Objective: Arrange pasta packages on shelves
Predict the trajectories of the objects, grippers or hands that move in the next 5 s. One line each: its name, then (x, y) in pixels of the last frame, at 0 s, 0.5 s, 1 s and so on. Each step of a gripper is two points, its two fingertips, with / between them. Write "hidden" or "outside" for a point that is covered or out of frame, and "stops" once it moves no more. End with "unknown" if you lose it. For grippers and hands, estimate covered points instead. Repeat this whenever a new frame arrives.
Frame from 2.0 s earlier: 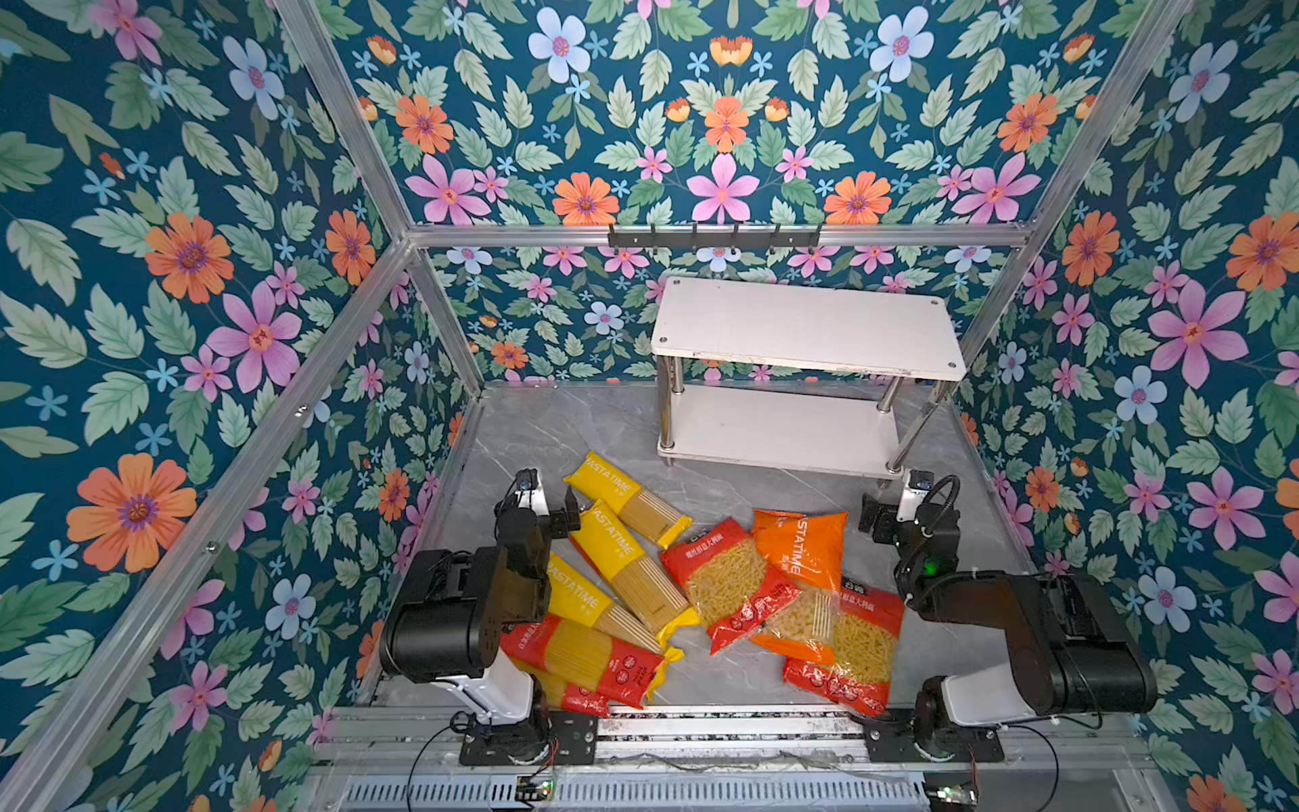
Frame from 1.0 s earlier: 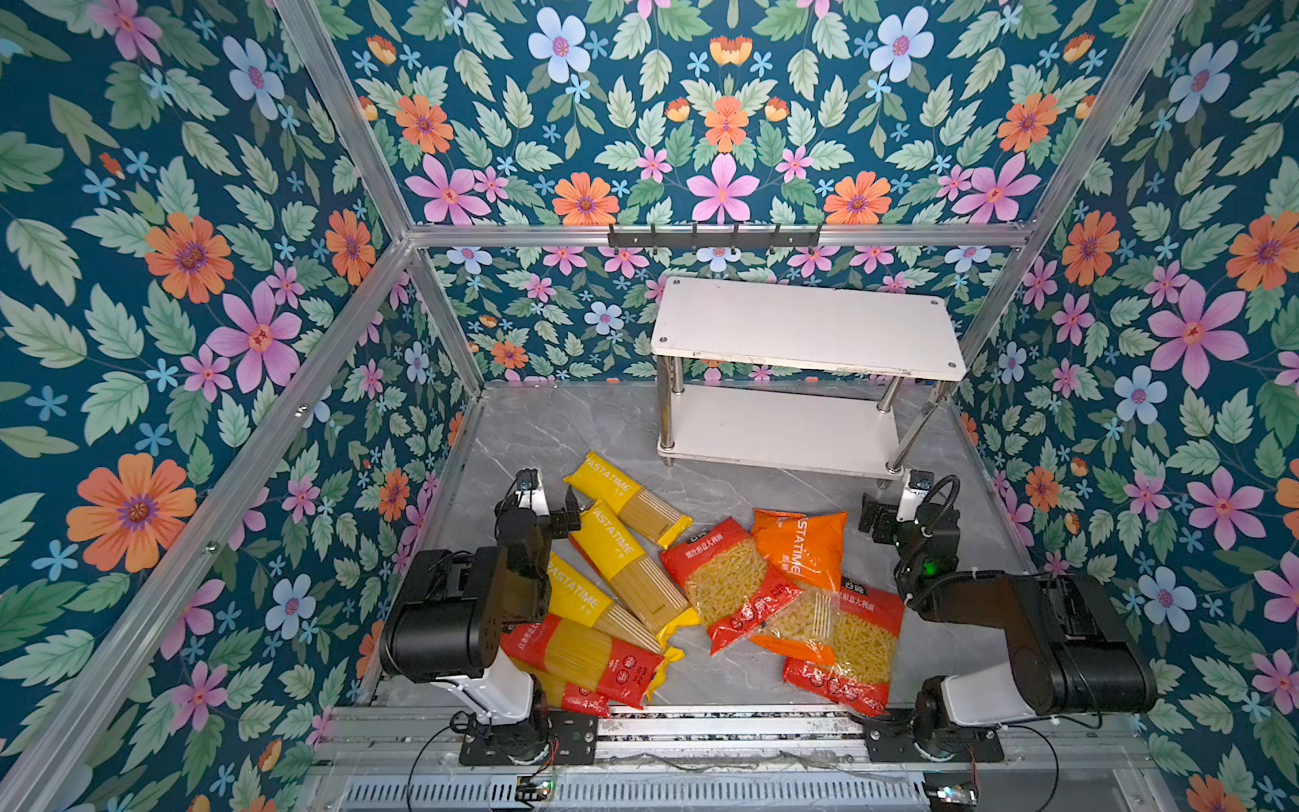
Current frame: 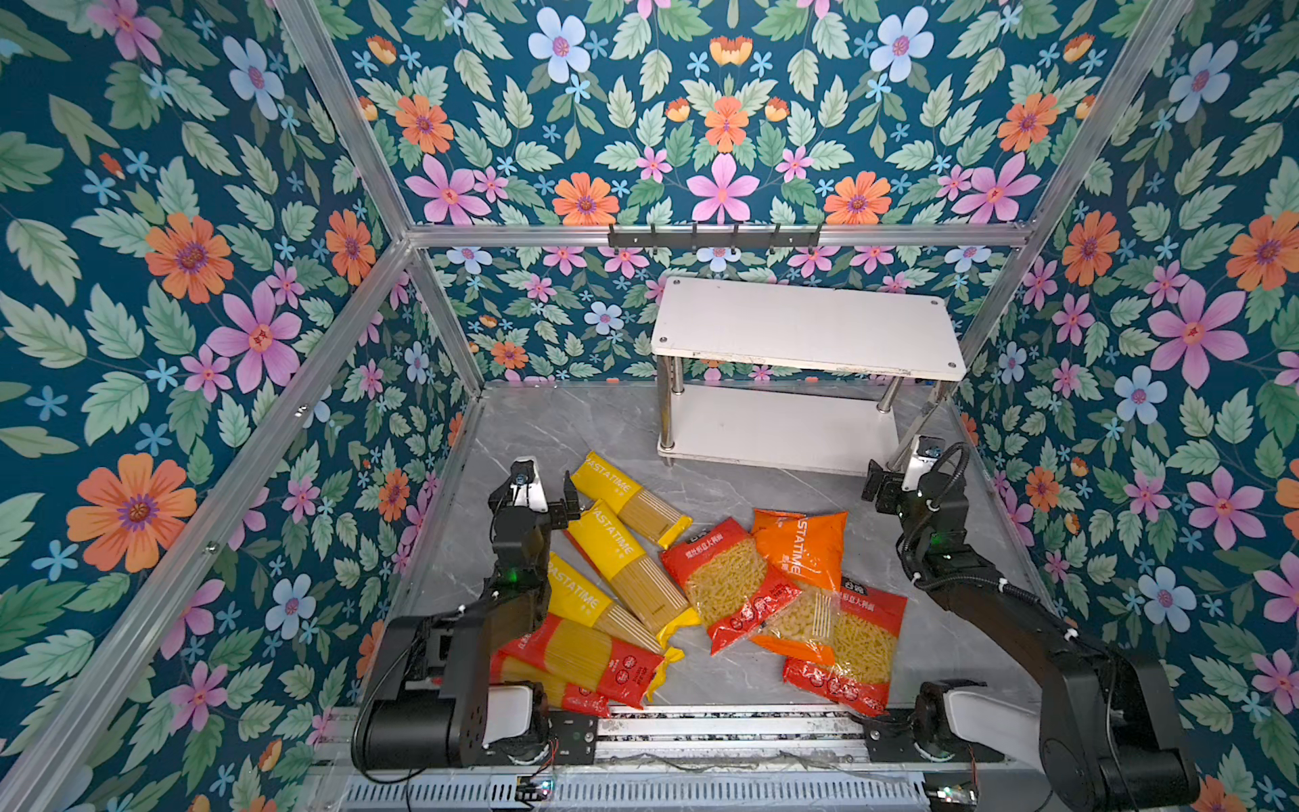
robot's left gripper: (512, 479)/(563, 474) (488, 472)/(539, 449) (599, 483)/(638, 474) (652, 520)/(695, 514) (658, 511)/(698, 504) (658, 541)/(695, 533) (656, 544)/(690, 536) (593, 533)/(628, 517) (598, 571)/(616, 558) (610, 560)/(615, 556) (610, 552)/(614, 549)
robot's right gripper: (872, 464)/(924, 471) (881, 484)/(908, 500) (826, 550)/(862, 566) (810, 570)/(835, 586) (816, 553)/(823, 558) (787, 569)/(815, 576) (744, 596)/(756, 598) (718, 569)/(742, 566) (638, 575)/(661, 572) (634, 591)/(650, 595) (637, 586)/(640, 588)

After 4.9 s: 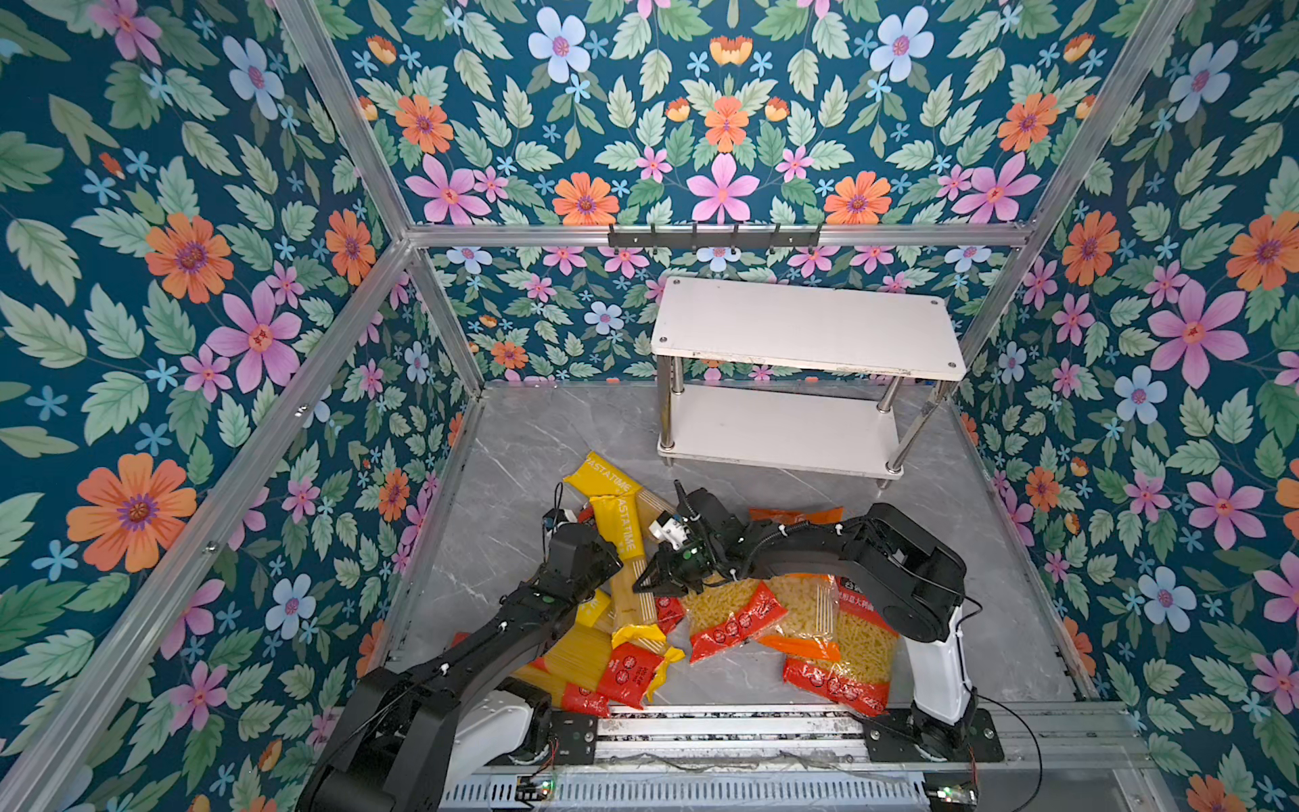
yellow spaghetti pack: (625, 572) (655, 549) (700, 509) (713, 496) (722, 462) (727, 445) (726, 434) (729, 389) (708, 339) (701, 313) (700, 313)
robot's left gripper: (610, 552)/(615, 549) (600, 513)/(628, 498) (659, 489)/(681, 483) (710, 465)/(716, 467) (725, 429)/(728, 431) (731, 410)/(734, 410) (725, 398)/(727, 398) (672, 370)/(680, 365) (596, 395)/(613, 384) (595, 411)/(611, 399) (598, 418)/(614, 406)
robot's right gripper: (636, 587)/(640, 589) (660, 574)/(661, 574) (708, 545)/(709, 545) (721, 540)/(722, 539) (739, 541)/(751, 540) (734, 521)/(741, 520) (733, 499)/(735, 498) (729, 441)/(729, 442) (702, 360)/(703, 365) (694, 335)/(695, 341) (702, 354)/(708, 376)

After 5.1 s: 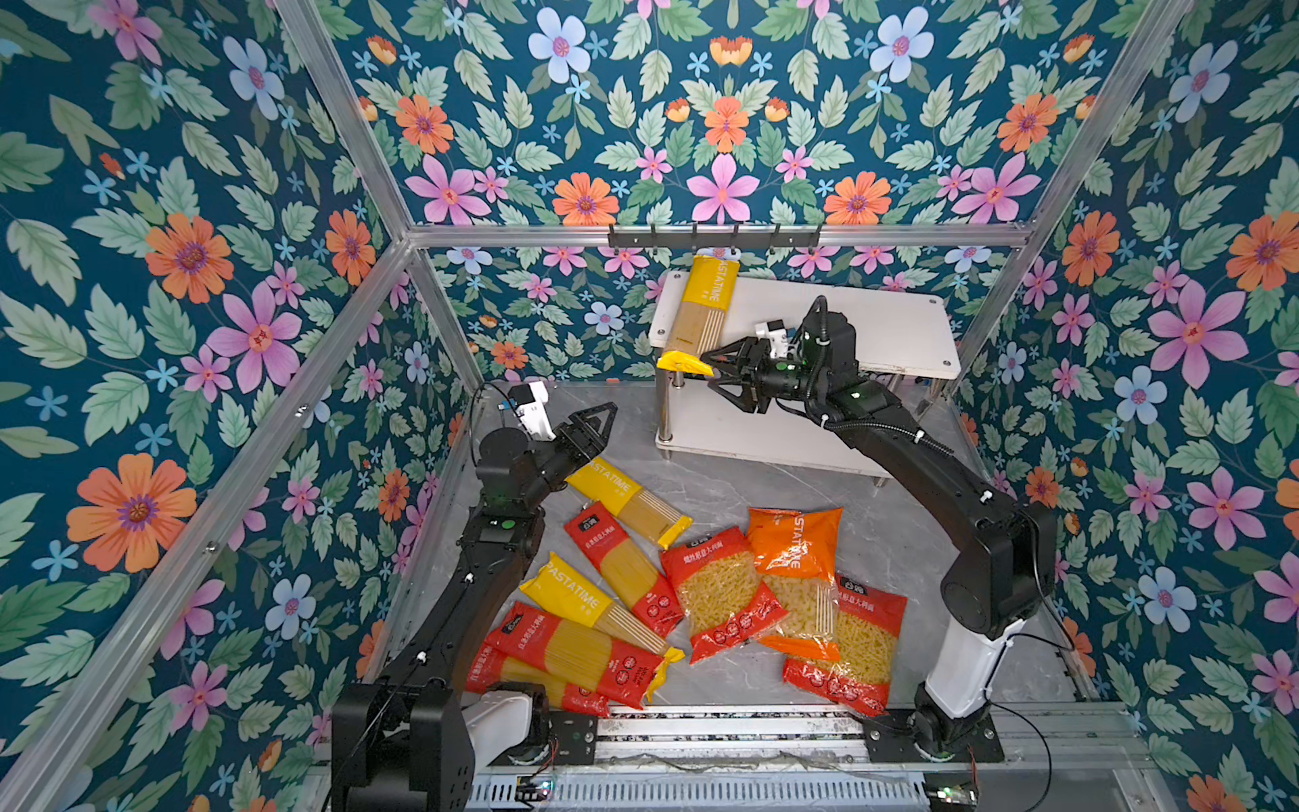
robot's left gripper: (599, 418)/(615, 406) (606, 424)/(620, 412) (604, 427)/(620, 416) (595, 436)/(615, 425) (579, 523)/(602, 507) (595, 463)/(619, 446) (662, 372)/(686, 349) (685, 347)/(695, 334) (678, 337)/(681, 332) (670, 345)/(672, 338) (678, 334)/(680, 327)
robot's right gripper: (702, 357)/(709, 381) (691, 358)/(696, 372) (695, 353)/(699, 363) (699, 390)/(710, 415) (671, 547)/(695, 548) (709, 490)/(730, 496) (741, 498)/(761, 508) (748, 507)/(768, 517) stops

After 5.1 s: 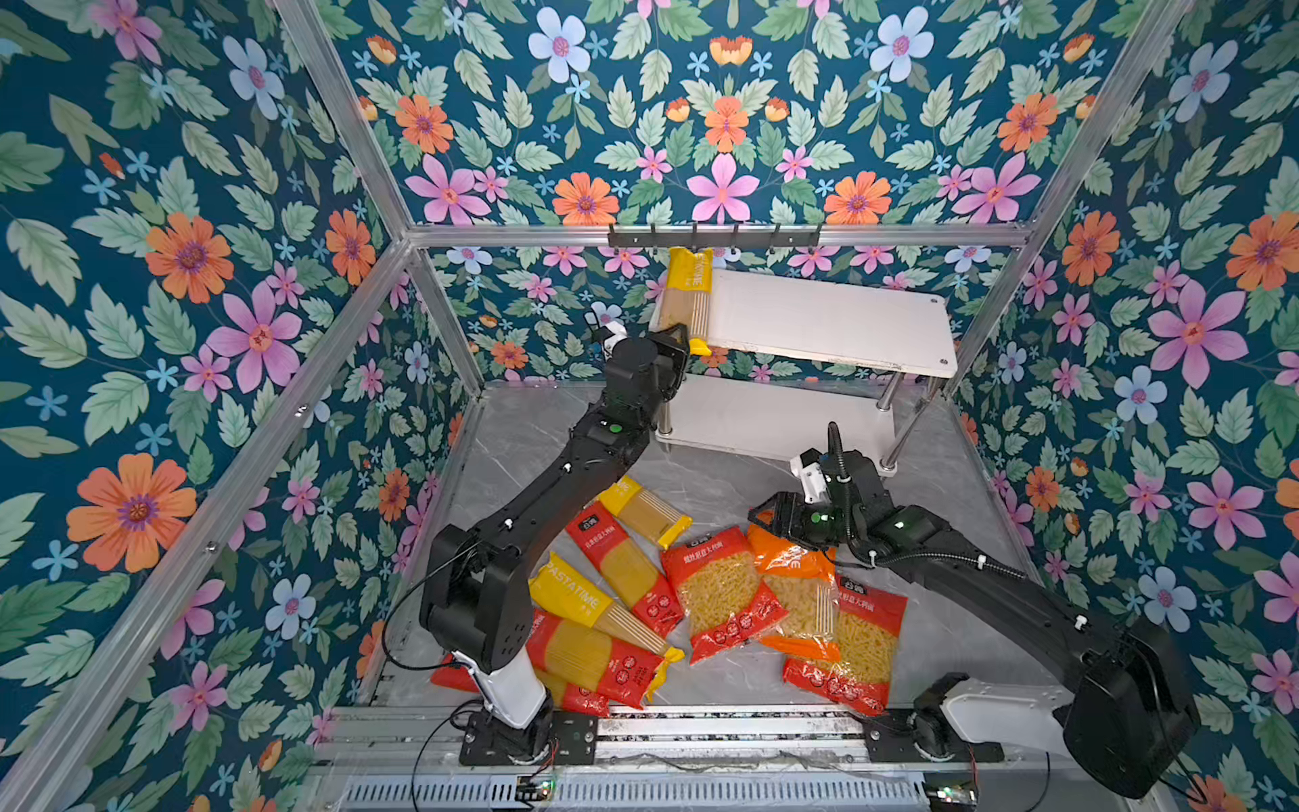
yellow spaghetti pack: (629, 499) (629, 499) (629, 499) (628, 499) (624, 499) (618, 500) (647, 524) (696, 559) (696, 568) (688, 579) (688, 583)
robot's left gripper: (680, 333)/(681, 326) (665, 356)/(674, 324) (586, 444)/(615, 413) (579, 533)/(610, 508) (593, 531)/(615, 512) (594, 530)/(615, 510) (578, 510)/(603, 487) (622, 526)/(645, 505) (659, 543)/(673, 532) (670, 543)/(677, 537) (668, 549)/(675, 543)
robot's right gripper: (749, 517)/(769, 526) (764, 496)/(783, 508) (725, 514)/(744, 524) (671, 514)/(693, 517) (656, 515)/(676, 520) (651, 532)/(658, 534) (654, 518)/(655, 518) (731, 595)/(732, 596) (727, 582)/(742, 593) (702, 583)/(716, 594) (708, 551)/(725, 560)

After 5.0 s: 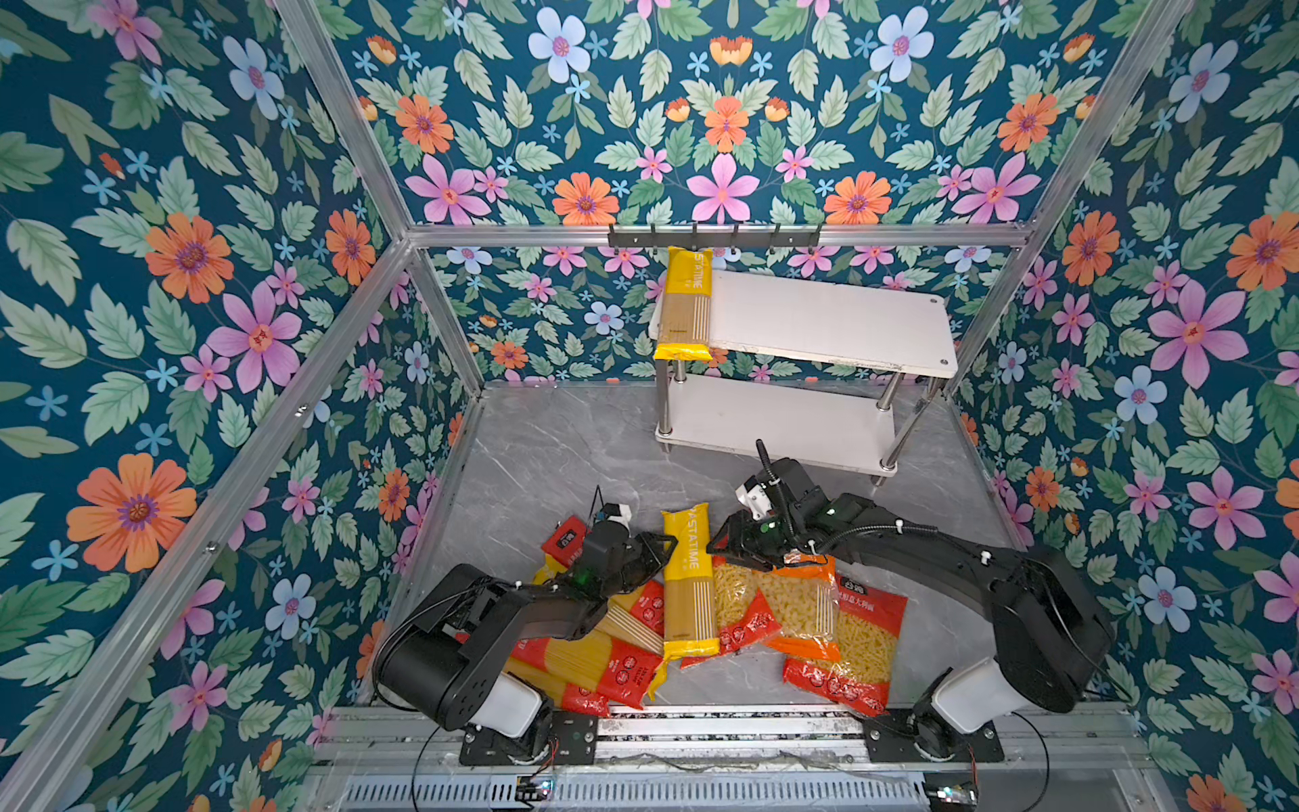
yellow spaghetti pack: (688, 583) (686, 583) (694, 557) (719, 505) (737, 499) (735, 497) (735, 477) (735, 429) (737, 418) (739, 395) (747, 343)
robot's left gripper: (668, 549)/(675, 543) (668, 552)/(674, 546) (662, 522)/(673, 512) (676, 450)/(691, 442) (688, 432)/(699, 431) (729, 429)/(735, 431) (747, 419)/(750, 421) (737, 361)/(741, 361) (735, 353)/(738, 352) (676, 338)/(687, 333) (618, 417)/(639, 407)
robot's right gripper: (708, 551)/(726, 560) (685, 569)/(700, 577) (689, 556)/(691, 559) (721, 495)/(722, 495) (737, 495)/(739, 495) (734, 495)/(736, 494) (735, 490)/(738, 489) (742, 518)/(748, 517) (746, 484)/(747, 483) (759, 440)/(759, 441) (755, 352)/(756, 357)

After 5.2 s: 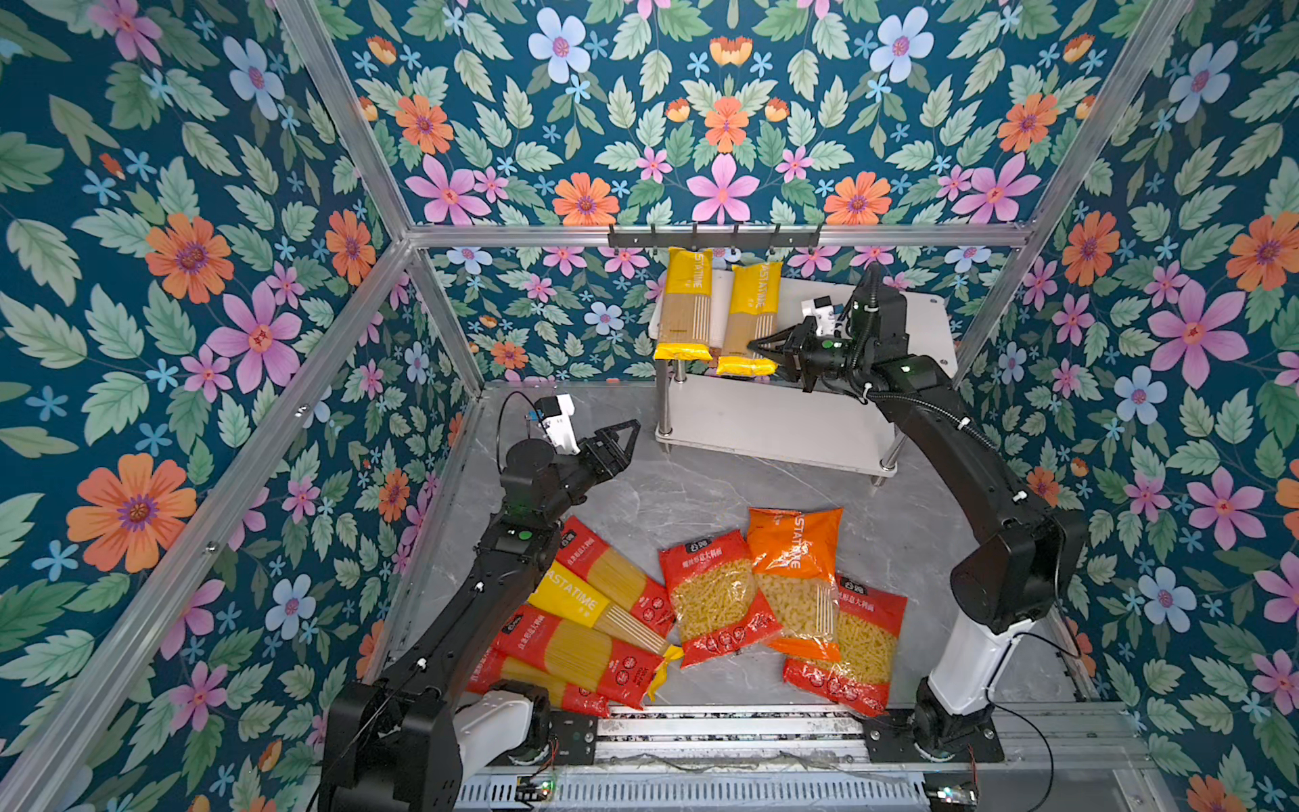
robot's left gripper: (617, 433)/(637, 423) (622, 435)/(642, 425) (630, 432)/(651, 422) (646, 434)/(668, 424) (636, 436)/(662, 427) (611, 476)/(640, 464) (607, 494)/(636, 479) (572, 549)/(603, 531) (561, 565)/(590, 544) (567, 582)/(593, 560) (570, 581)/(594, 558)
robot's right gripper: (750, 345)/(752, 350) (737, 338)/(738, 343) (740, 353)/(744, 372) (732, 342)/(733, 349) (737, 351)/(739, 375) (704, 453)/(716, 467) (698, 513)/(718, 518) (655, 557)/(676, 558) (628, 611)/(647, 606) (628, 625)/(647, 617) (627, 635)/(644, 630)

